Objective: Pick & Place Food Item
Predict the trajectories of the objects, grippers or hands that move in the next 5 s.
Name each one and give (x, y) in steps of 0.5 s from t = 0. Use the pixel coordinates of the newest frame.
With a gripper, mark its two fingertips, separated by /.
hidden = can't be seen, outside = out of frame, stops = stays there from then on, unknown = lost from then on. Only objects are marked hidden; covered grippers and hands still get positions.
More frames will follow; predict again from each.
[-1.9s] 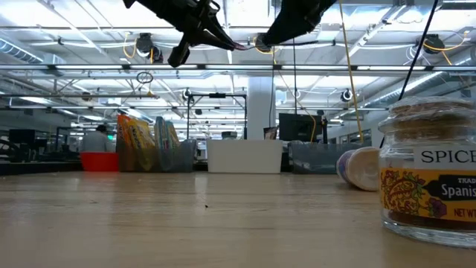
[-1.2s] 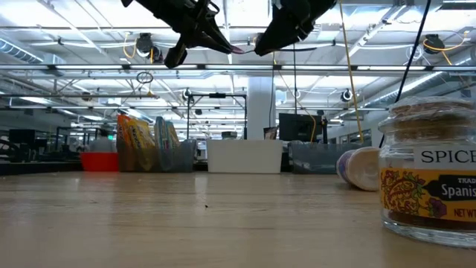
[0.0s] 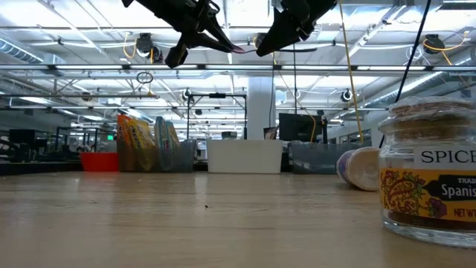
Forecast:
purple plastic spoon: (271, 50) (268, 47) (284, 36) (313, 27) (326, 51) (328, 89) (327, 114) (327, 130) (328, 145) hidden hidden
robot's left gripper: (231, 51)/(233, 47) (235, 44)/(238, 36) (240, 37)/(245, 15) (241, 32)/(245, 10) outside (221, 0)/outside (219, 11)/outside (218, 13)/outside (217, 17)/outside stops
robot's right gripper: (259, 55)/(259, 55) (259, 54)/(259, 54) (276, 42)/(276, 42) (304, 24)/(304, 24) (317, 58)/(317, 58) (318, 92)/(318, 92) (323, 118)/(323, 118) (318, 138)/(318, 138) (314, 148)/(314, 148) (318, 161)/(318, 161) (319, 165)/(319, 165)

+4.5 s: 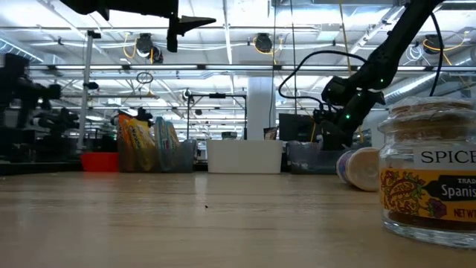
robot's left gripper: (216, 19)/outside (216, 19)/outside (216, 19)/outside outside (183, 0)/outside outside outside outside outside outside outside
robot's right gripper: (318, 161)/(318, 161) (319, 165)/(319, 165) (314, 160)/(316, 161) (307, 106)/(310, 108) (294, 19)/(295, 30) outside outside outside outside outside/(399, 15) outside/(396, 0)

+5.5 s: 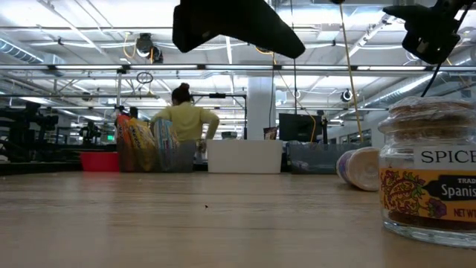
glass spice jar with yellow label: (436, 172) (436, 172) (436, 172) (436, 172) (436, 172) (422, 171) (421, 171) (430, 168) hidden hidden (320, 1)
robot's left gripper: (293, 49)/outside outside outside outside outside outside outside outside outside outside outside
robot's right gripper: outside/(387, 11) outside outside/(394, 10) outside/(422, 78) outside/(439, 168) (417, 203)/(377, 201) (423, 245)/(371, 225) outside/(391, 251) outside outside outside/(311, 6)

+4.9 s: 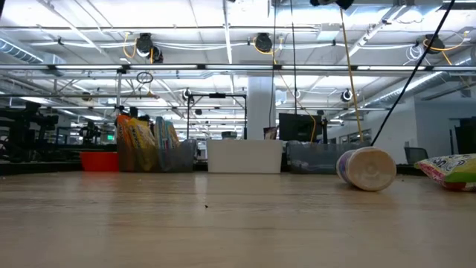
glass spice jar with yellow label: (323, 0) (306, 11) (308, 13) (318, 14) (320, 20) (309, 23) (301, 23) (300, 24) (299, 26) stops
robot's left gripper: outside (280, 11)/outside outside (293, 16)/outside (288, 35)/outside (283, 43)/(302, 4) (278, 49)/(298, 11) (285, 39)/(299, 8) (289, 30)/(298, 9) (285, 33)/(295, 12) (289, 31)/(298, 10)
robot's right gripper: outside/(315, 0) (296, 13)/(294, 30) (300, 16)/(298, 33) (310, 17)/(308, 32) (316, 24)/(313, 38) (302, 31)/(299, 45) (290, 30)/(288, 44) (290, 31)/(288, 45) (291, 32)/(289, 46) stops

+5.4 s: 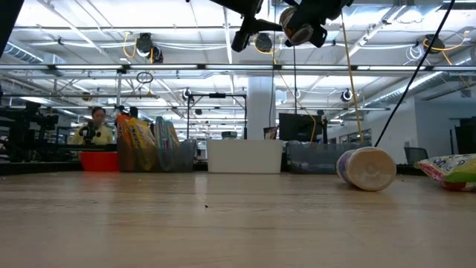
glass spice jar with yellow label: (296, 26) (296, 31) (298, 36) (300, 39) (299, 39) (298, 43) (296, 47) (291, 55) (268, 79) (237, 103) (228, 127)
robot's left gripper: (292, 27)/(301, 6) (288, 34)/(300, 4) (283, 52)/(299, 18) (289, 48)/(302, 19) (290, 45)/(301, 21) (290, 45)/(300, 21) (290, 45)/(298, 26) (281, 57)/(290, 40) (262, 78)/(271, 66) (226, 104)/(236, 99) (223, 125)/(233, 123)
robot's right gripper: (288, 31)/(287, 45) (288, 35)/(287, 49) (289, 39)/(288, 51) (292, 43)/(290, 54) (292, 43)/(291, 55) (291, 41)/(289, 54) (291, 40)/(289, 54) (298, 46)/(296, 61) (309, 26)/(308, 41) (293, 7)/(292, 27) (282, 17)/(283, 36)

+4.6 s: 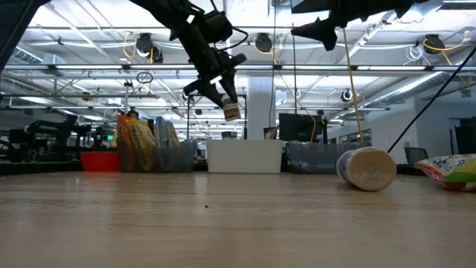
glass spice jar with yellow label: (231, 108) (227, 132) (227, 144) hidden hidden hidden hidden hidden hidden hidden hidden
robot's left gripper: (226, 106)/(236, 101) (222, 126)/(232, 123) (223, 138)/(233, 135) (223, 151)/(234, 149) (223, 154)/(235, 152) (221, 153)/(239, 150) (231, 125)/(247, 118) (253, 88)/(265, 74) (267, 14)/outside outside outside
robot's right gripper: (292, 11)/(291, 31) (282, 19)/(283, 38) (282, 24)/(285, 42) (282, 24)/(285, 43) (282, 25)/(285, 43) (282, 27)/(286, 45) (282, 27)/(286, 45) (282, 27)/(286, 44) (286, 22)/(289, 40) (290, 24)/(292, 44) (296, 30)/(296, 55)

